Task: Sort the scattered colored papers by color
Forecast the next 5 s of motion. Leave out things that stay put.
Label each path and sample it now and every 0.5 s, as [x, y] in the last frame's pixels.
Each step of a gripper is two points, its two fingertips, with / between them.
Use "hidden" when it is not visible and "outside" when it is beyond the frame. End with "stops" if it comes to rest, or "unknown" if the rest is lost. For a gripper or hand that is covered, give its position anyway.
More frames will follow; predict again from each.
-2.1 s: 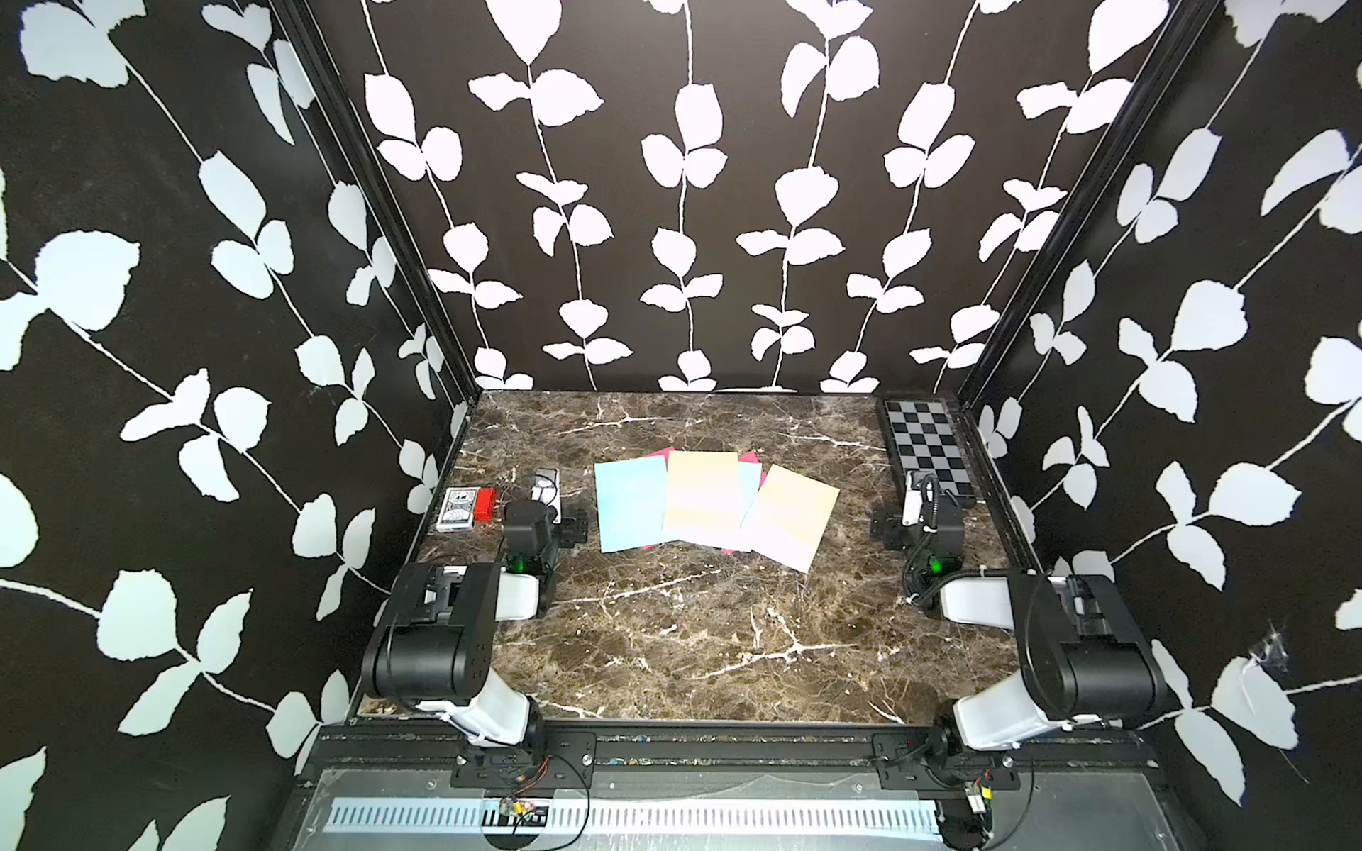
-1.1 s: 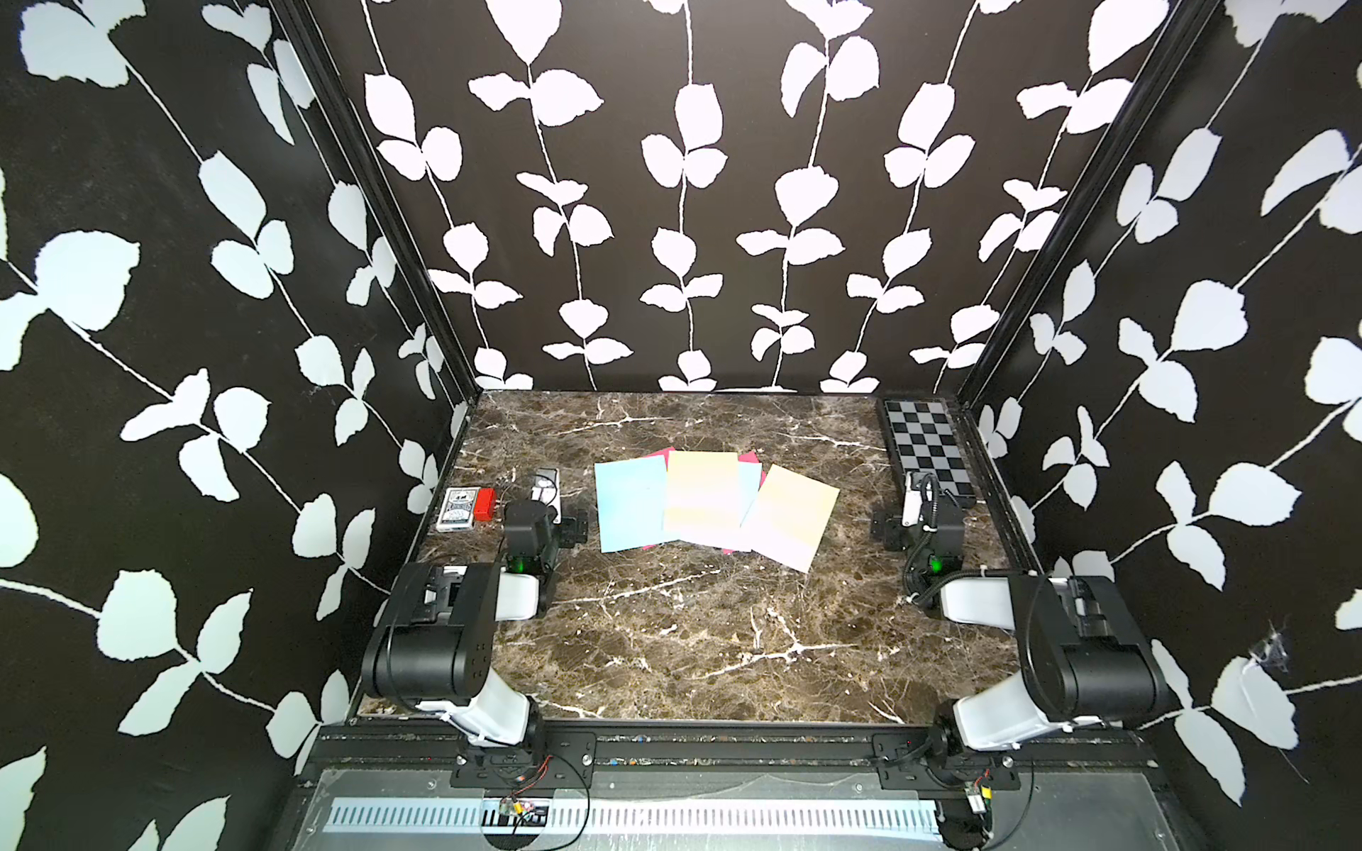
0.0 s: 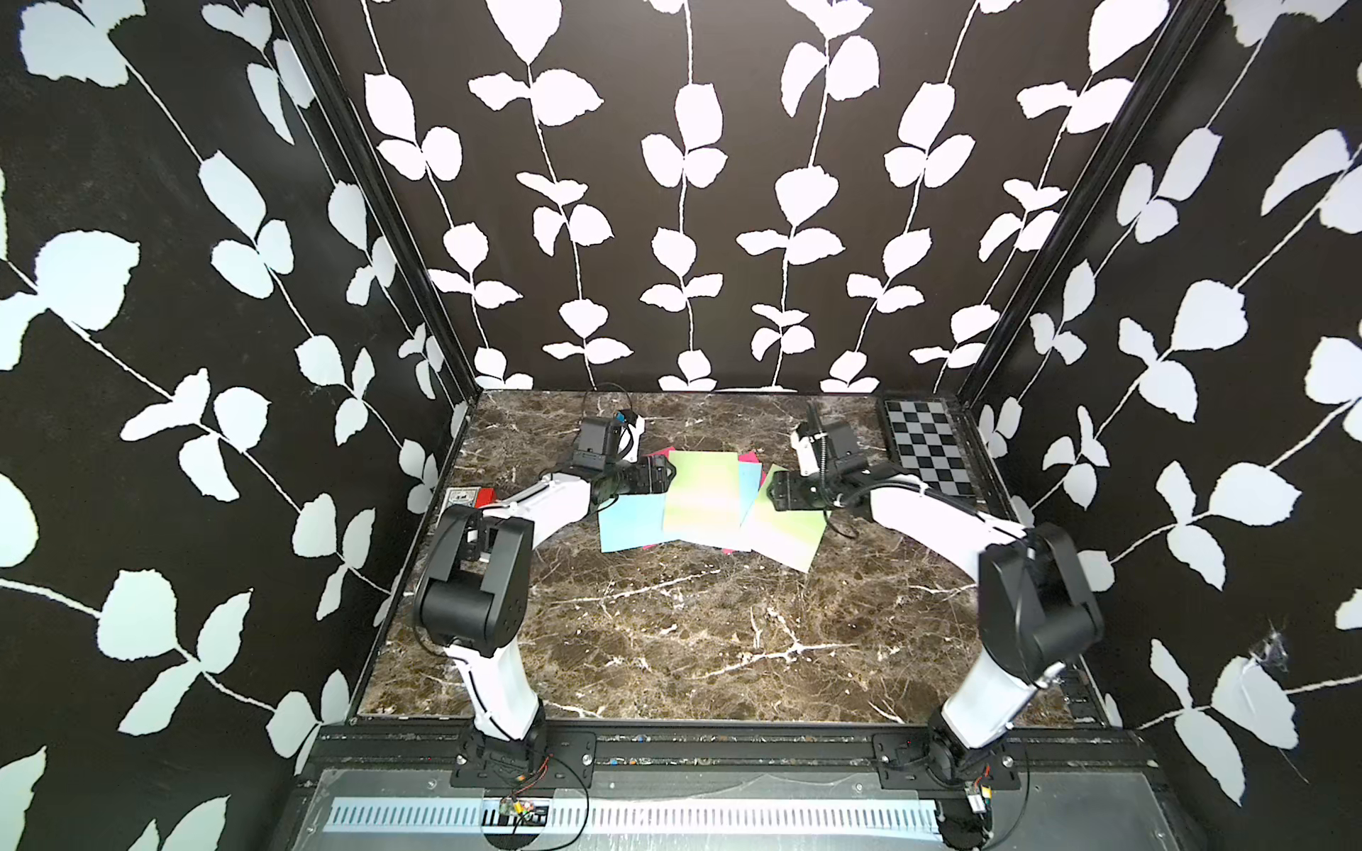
robot's left gripper: [642, 473]/[676, 472] [650, 483]/[683, 476] [652, 486]/[686, 478] [657, 494]/[689, 485] [668, 489]/[698, 479] [675, 488]/[701, 478] [663, 489]/[694, 479] [668, 486]/[698, 477] [676, 488]/[702, 481] [671, 488]/[698, 482] [665, 487]/[694, 481]
robot's right gripper: [768, 493]/[802, 492] [720, 493]/[744, 496] [709, 510]/[732, 513] stops

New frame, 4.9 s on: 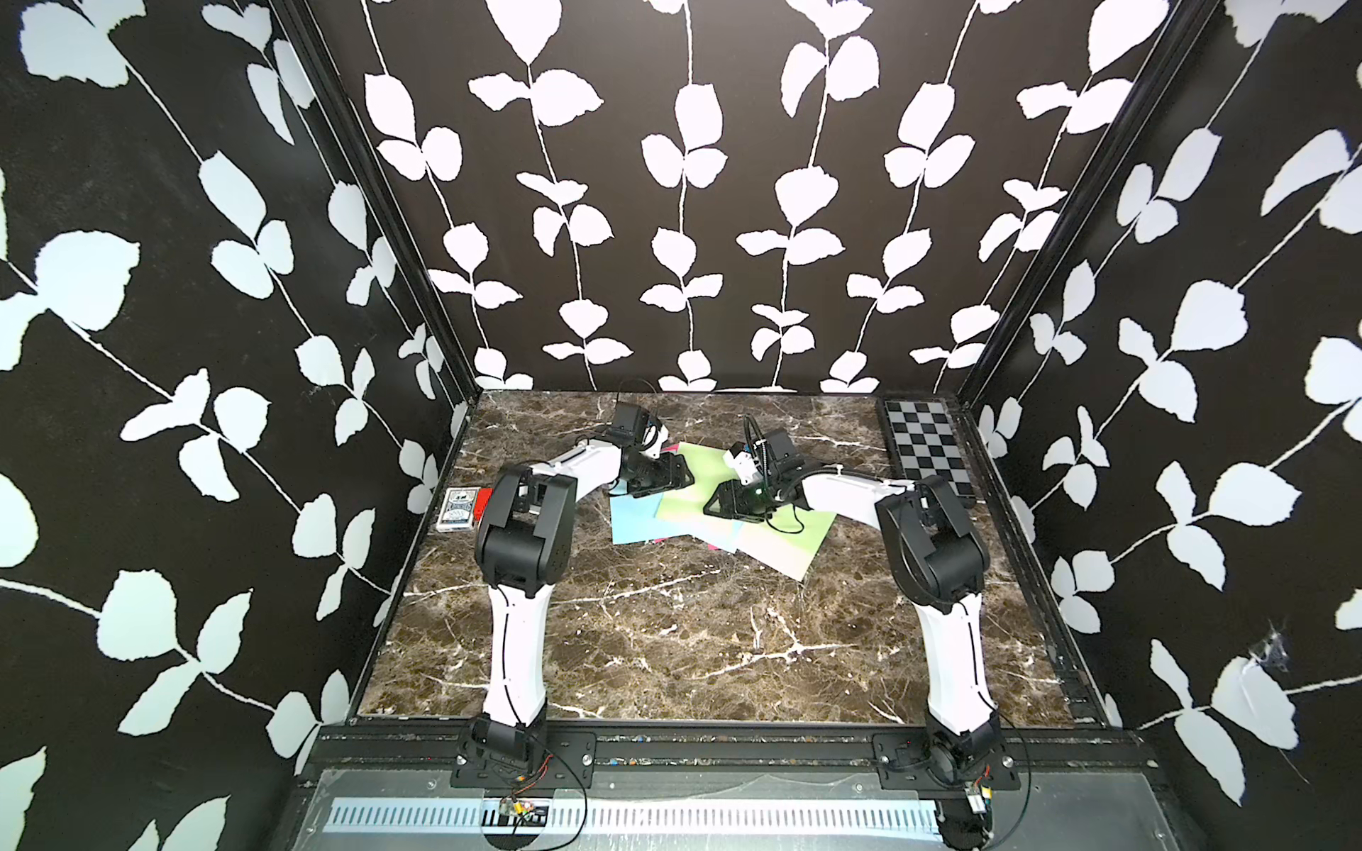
light green paper: [702, 491] [702, 488] [702, 485] [702, 481] [700, 481] [700, 465] [698, 458] [696, 451] [706, 447] [711, 451] [716, 454]
robot's left gripper: [663, 487]/[692, 481] [669, 488]/[692, 481] [668, 491]/[684, 486] [670, 490]/[674, 489] [666, 491]/[667, 490] [669, 466]/[670, 466] [664, 446]/[665, 445] [674, 440]/[674, 440] [677, 426]/[677, 426] [678, 438]/[679, 438] [677, 451]/[678, 451]
robot's right gripper: [704, 512]/[723, 515] [703, 512]/[722, 515] [702, 512]/[721, 515] [701, 512]/[720, 515] [701, 513]/[723, 516] [711, 489]/[735, 490] [755, 464]/[767, 474] [748, 450]/[752, 461] [746, 435]/[746, 445] [740, 425]/[737, 435] [741, 427]/[739, 434]

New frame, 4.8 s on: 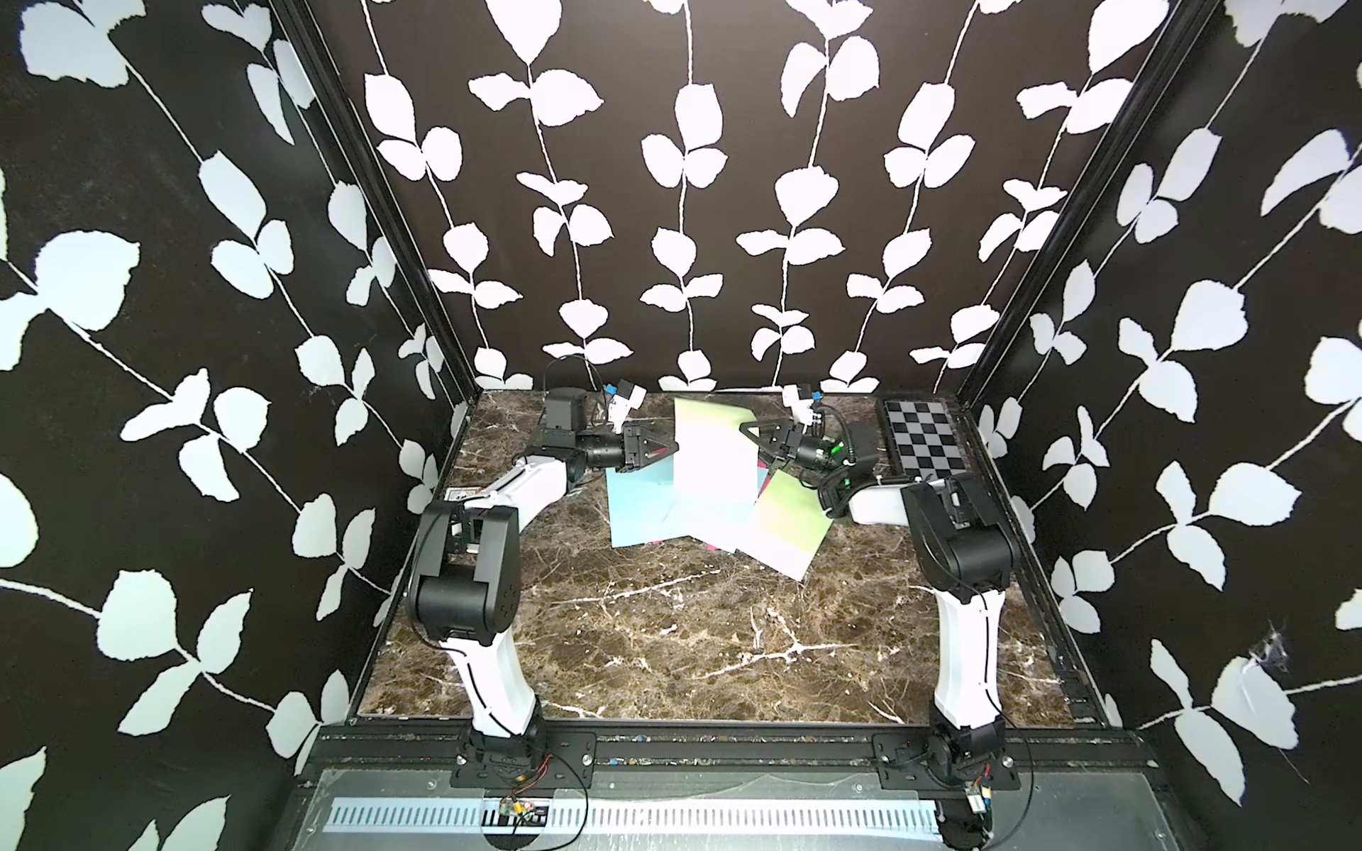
light green paper: [715, 453] [717, 455] [716, 464] [713, 463] [713, 471] [672, 504] [615, 545] [573, 589] [564, 612] stops
robot's left gripper: [678, 448]/[678, 448] [677, 452]/[678, 452] [676, 451]/[676, 451] [673, 460]/[673, 460] [668, 457]/[676, 453] [619, 435]/[640, 431] [567, 439]/[606, 437] [565, 447]/[605, 444] [568, 452]/[608, 449] stops
robot's right gripper: [740, 427]/[738, 434] [737, 437]/[737, 440] [730, 448]/[730, 450] [732, 453]/[732, 453] [732, 459]/[732, 459] [706, 483]/[706, 483] [594, 546]/[594, 546] [590, 586]/[591, 586] [586, 610]/[587, 610] [574, 611]/[585, 616] [585, 610]/[610, 618]

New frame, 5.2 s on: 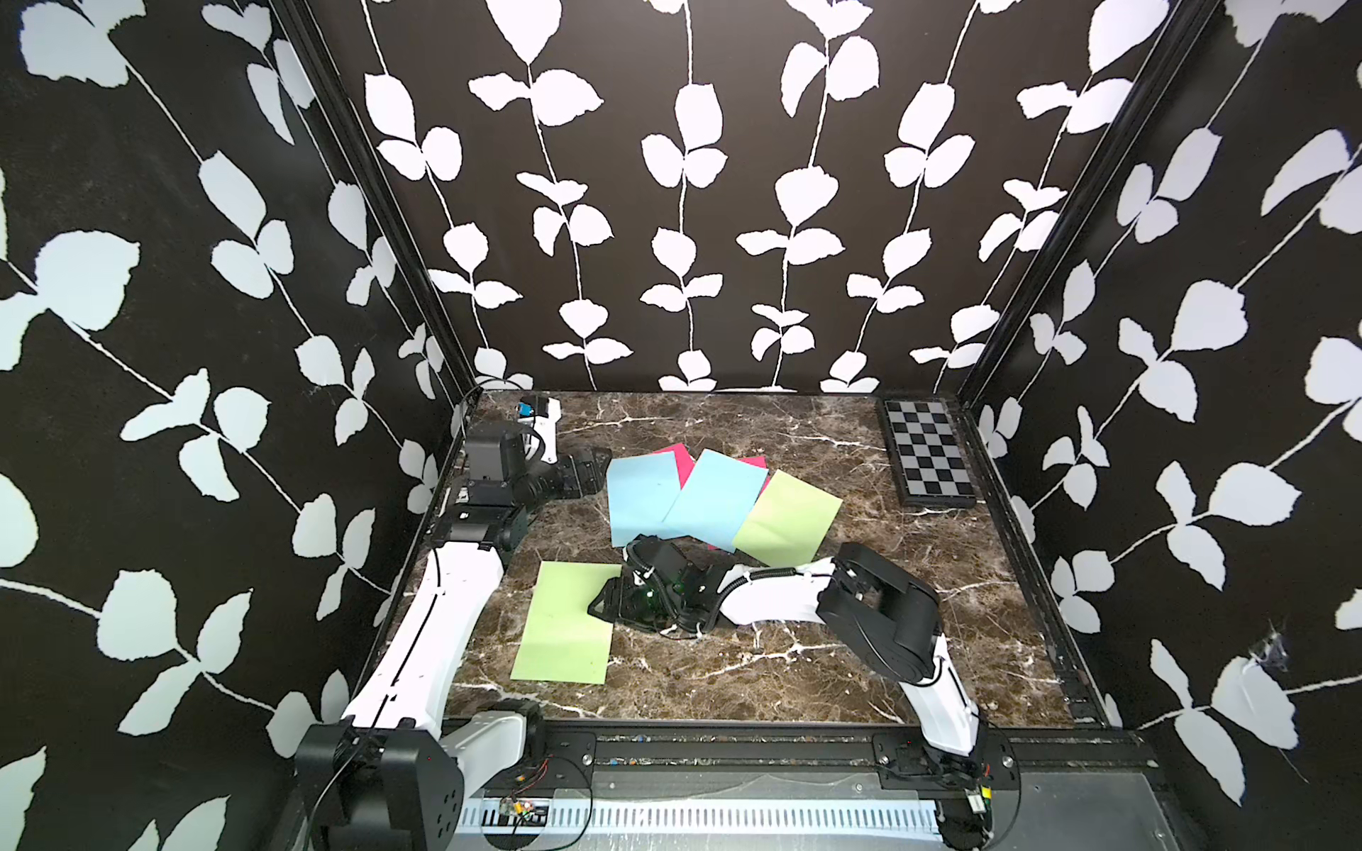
light green paper: [785, 525] [785, 525] [785, 525] [786, 525] [787, 525] [787, 525] [787, 523] [787, 523] [786, 522] [779, 522] [748, 516]
robot's left gripper: [570, 456]/[610, 453] [607, 472]/[640, 469] [725, 475]/[729, 475] [753, 493]/[755, 493] [760, 509]/[762, 509] [759, 511]/[761, 511] [759, 511]/[761, 511] [759, 511]/[761, 511] [759, 511]/[761, 511] [759, 487]/[773, 487] [715, 424]/[742, 431]
robot's right gripper: [590, 611]/[616, 618] [664, 558]/[694, 562] [797, 513]/[826, 525] [819, 542]/[843, 560] [812, 535]/[834, 555] [802, 522]/[820, 543] [805, 520]/[817, 541] [801, 523]/[808, 538] [799, 537]/[799, 538] [799, 532]/[800, 533] [767, 505]/[767, 506]

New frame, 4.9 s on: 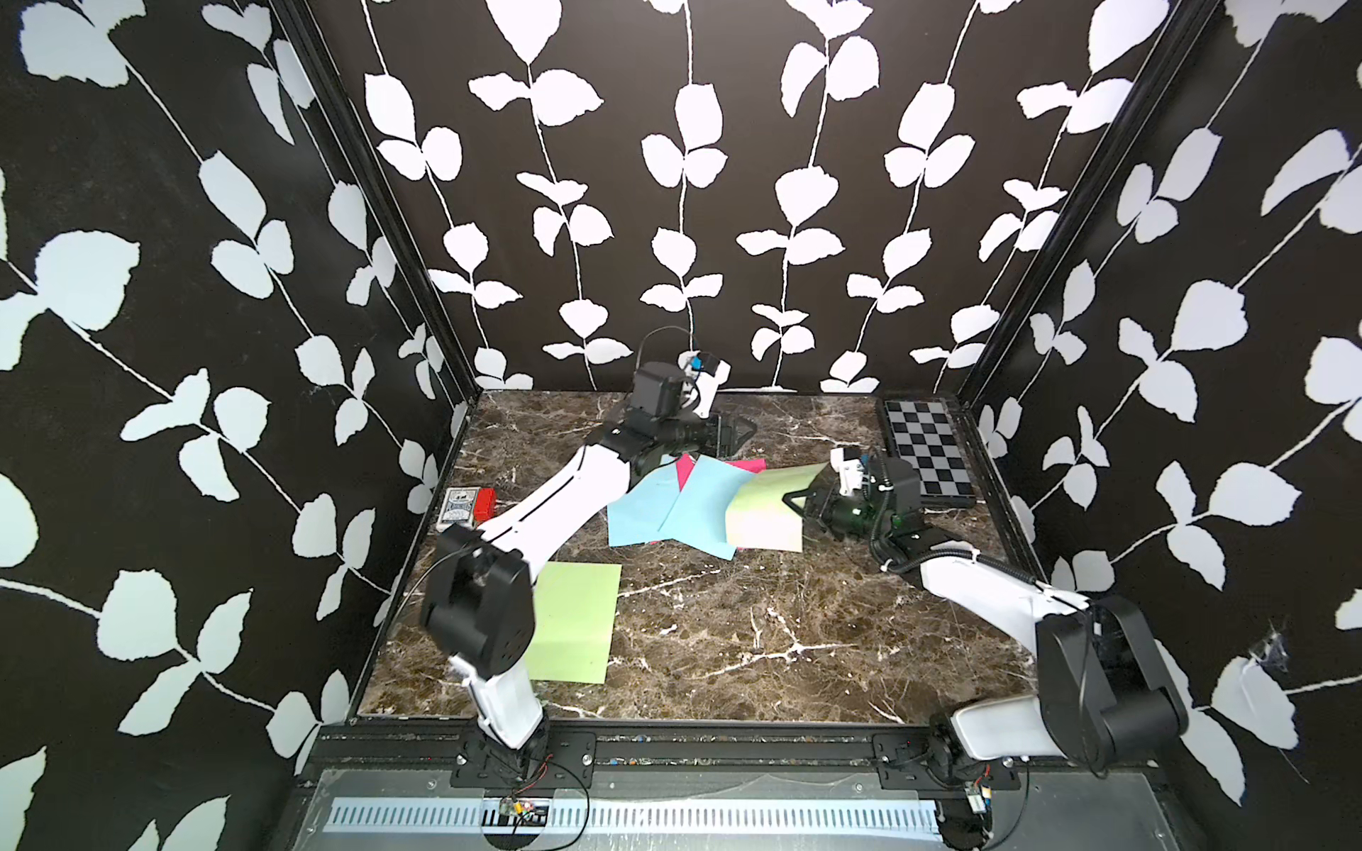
light green paper: [773, 508] [649, 545] [589, 581] [574, 609] [572, 611] [567, 613] stops
robot's left gripper: [733, 424]/[755, 429] [642, 428]/[686, 438] [582, 448]/[641, 454] [578, 456]/[639, 463] [582, 464]/[641, 471] [586, 469]/[644, 476] stops
robot's right gripper: [783, 499]/[783, 500] [665, 538]/[666, 538] [589, 570]/[590, 570] [595, 605]/[596, 605] [596, 610]/[597, 611] [591, 615]/[592, 615] [587, 615]/[588, 615] [587, 619]/[595, 626] [583, 624]/[594, 632] [576, 621]/[587, 630] [585, 631]/[600, 640]

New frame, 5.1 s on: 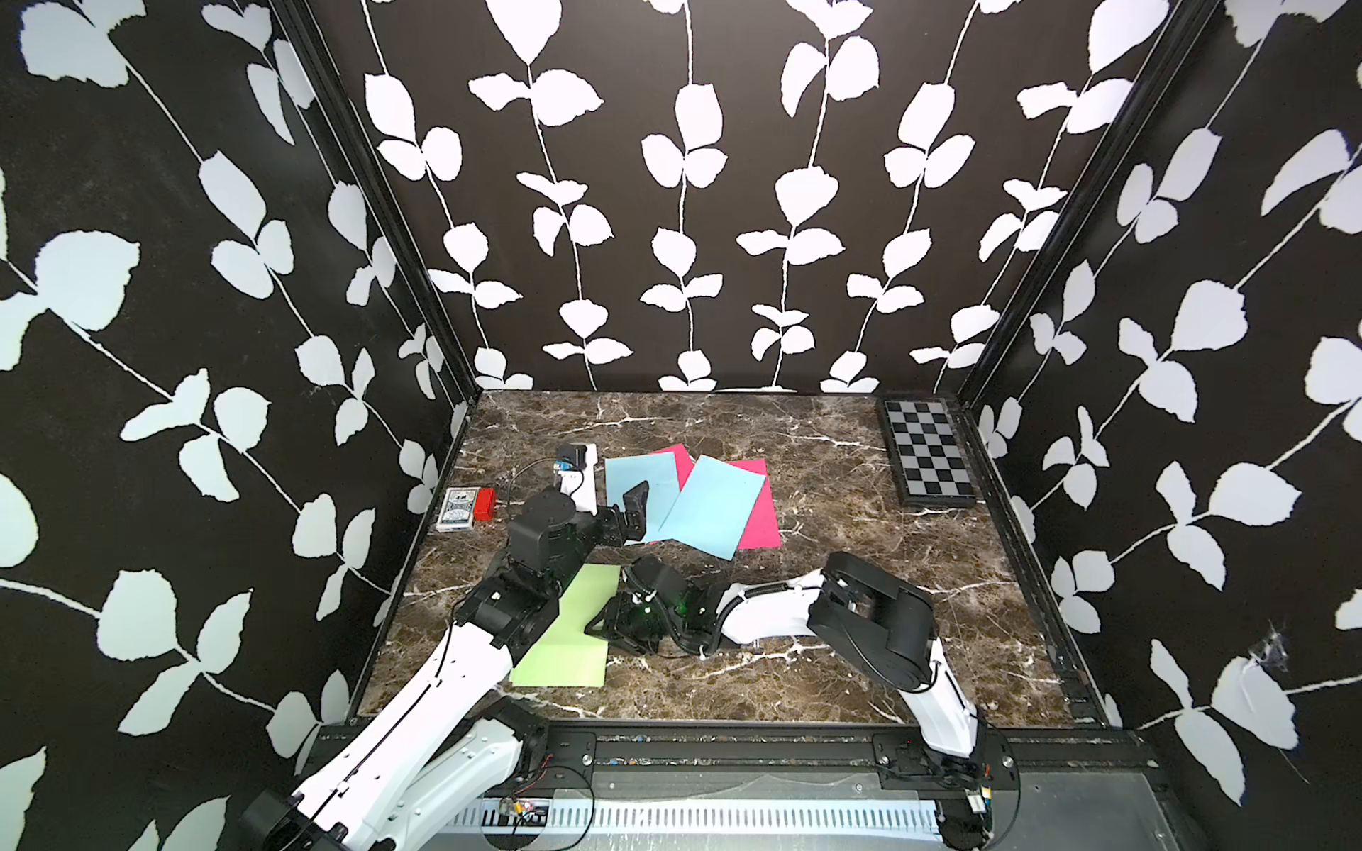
robot's left gripper: [589, 479]/[645, 484] [589, 478]/[645, 482] [587, 477]/[642, 481] [623, 446]/[665, 448] [680, 461]/[710, 460] [688, 479]/[713, 475] stops
robot's right gripper: [586, 631]/[602, 640] [591, 632]/[609, 641] [612, 607]/[631, 617] [700, 521]/[725, 526] [744, 494]/[774, 499] [734, 511]/[759, 520] [732, 509]/[755, 519] [732, 511]/[751, 523] [729, 504]/[740, 516] [733, 512]/[734, 513] [734, 514]/[735, 515]

